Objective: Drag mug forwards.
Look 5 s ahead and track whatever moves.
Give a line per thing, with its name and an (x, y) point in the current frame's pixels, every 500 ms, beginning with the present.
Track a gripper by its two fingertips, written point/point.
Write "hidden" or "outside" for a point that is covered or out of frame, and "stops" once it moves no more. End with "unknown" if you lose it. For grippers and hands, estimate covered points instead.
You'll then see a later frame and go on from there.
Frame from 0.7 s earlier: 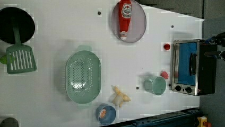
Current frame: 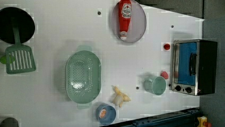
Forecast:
green mug: (156, 85) (156, 85) (156, 85) (156, 85) (156, 84) (155, 77) (155, 67) (157, 56) (158, 45) (158, 37) (158, 35)
black robot gripper: outside outside (159, 72)/(162, 87) (155, 70)/(156, 82) (153, 73)/(155, 78) (153, 66)/(155, 69) (153, 56)/(155, 59) (154, 45)/(156, 49) (154, 34)/(156, 38) (153, 26)/(156, 30) (154, 22)/(155, 32)

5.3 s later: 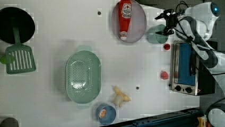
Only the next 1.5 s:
black robot gripper: (155, 19)/(155, 33) (179, 15)/(183, 32) (206, 32)/(208, 52) (203, 65)/(208, 83)

